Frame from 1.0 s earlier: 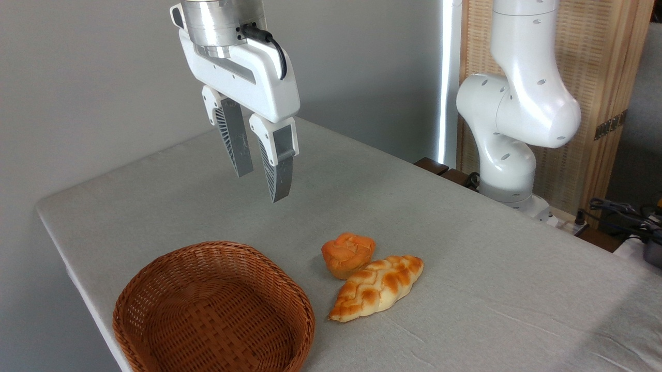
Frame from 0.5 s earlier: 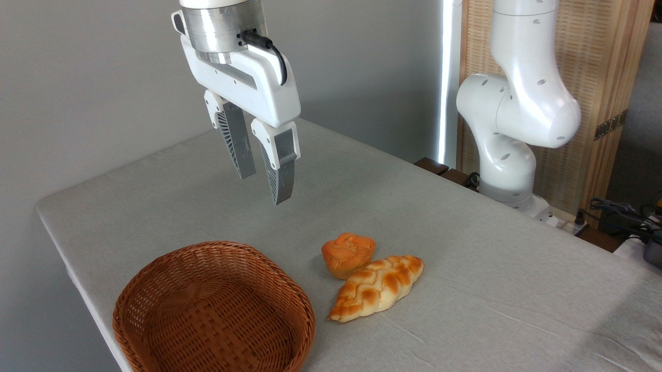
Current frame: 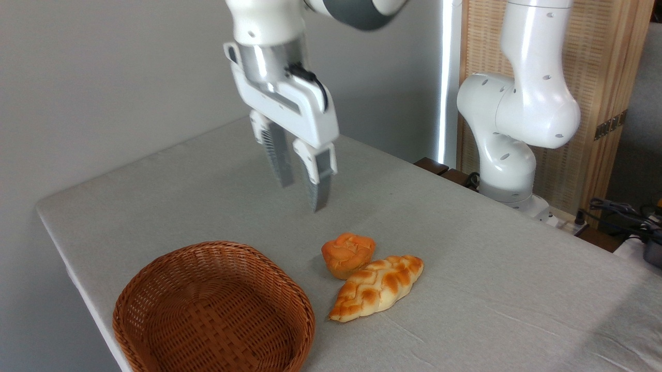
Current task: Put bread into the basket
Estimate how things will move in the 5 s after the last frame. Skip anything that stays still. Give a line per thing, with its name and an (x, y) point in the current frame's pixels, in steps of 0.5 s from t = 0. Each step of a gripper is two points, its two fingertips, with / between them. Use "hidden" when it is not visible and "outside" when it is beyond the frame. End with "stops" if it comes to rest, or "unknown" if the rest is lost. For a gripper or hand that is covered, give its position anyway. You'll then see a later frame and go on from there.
round orange muffin bread: (348, 255) (348, 255) (348, 255) (334, 248) (276, 225) (215, 269) (189, 289) (186, 293) stops
white robot gripper with gray fingers: (286, 187)/(316, 212) (330, 237)/(354, 260) (337, 246)/(357, 266) (327, 239)/(340, 252) (269, 214)/(281, 225) (213, 260)/(219, 272) (193, 271)/(199, 288) (197, 258)/(208, 285) (211, 237)/(228, 265) (232, 210)/(256, 236) (252, 183)/(283, 206)

